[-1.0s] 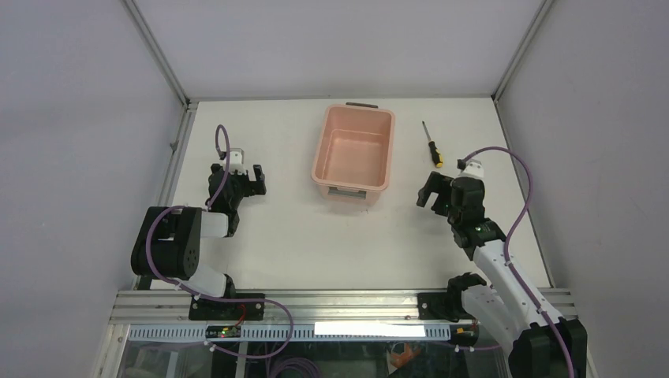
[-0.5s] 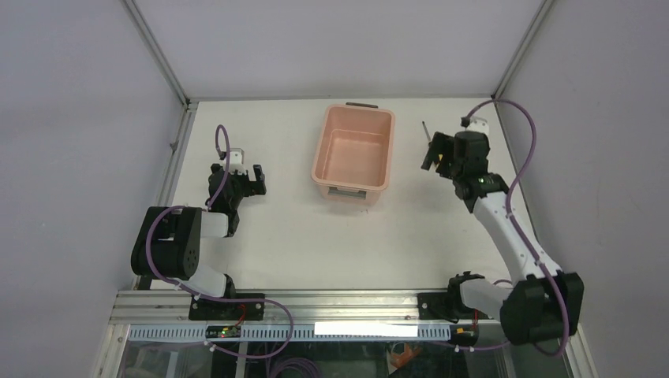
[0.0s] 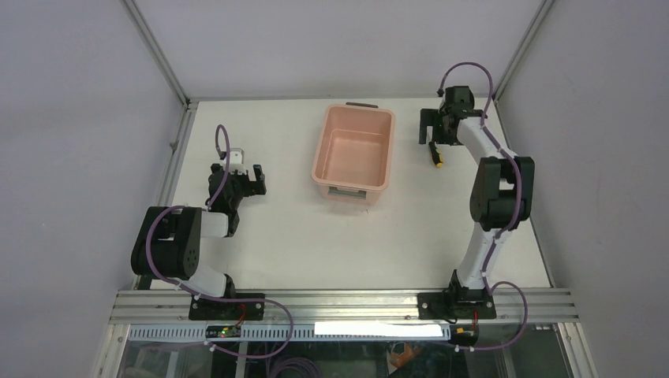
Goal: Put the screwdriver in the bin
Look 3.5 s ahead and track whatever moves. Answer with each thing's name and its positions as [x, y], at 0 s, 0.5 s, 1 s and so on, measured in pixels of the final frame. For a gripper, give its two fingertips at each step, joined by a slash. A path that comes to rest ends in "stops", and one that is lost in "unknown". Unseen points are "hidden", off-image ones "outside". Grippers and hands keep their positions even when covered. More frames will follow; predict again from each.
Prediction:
black and yellow screwdriver: [432, 145] [432, 145] [439, 128] [419, 97] [355, 117] [350, 161] stops
robot's right gripper: [423, 141]/[450, 143] [424, 157]/[444, 157] [437, 152]/[443, 153] [406, 109]/[414, 109] [353, 131]/[360, 130] [350, 174]/[357, 173] [344, 178]/[361, 176] [372, 127]/[404, 126]

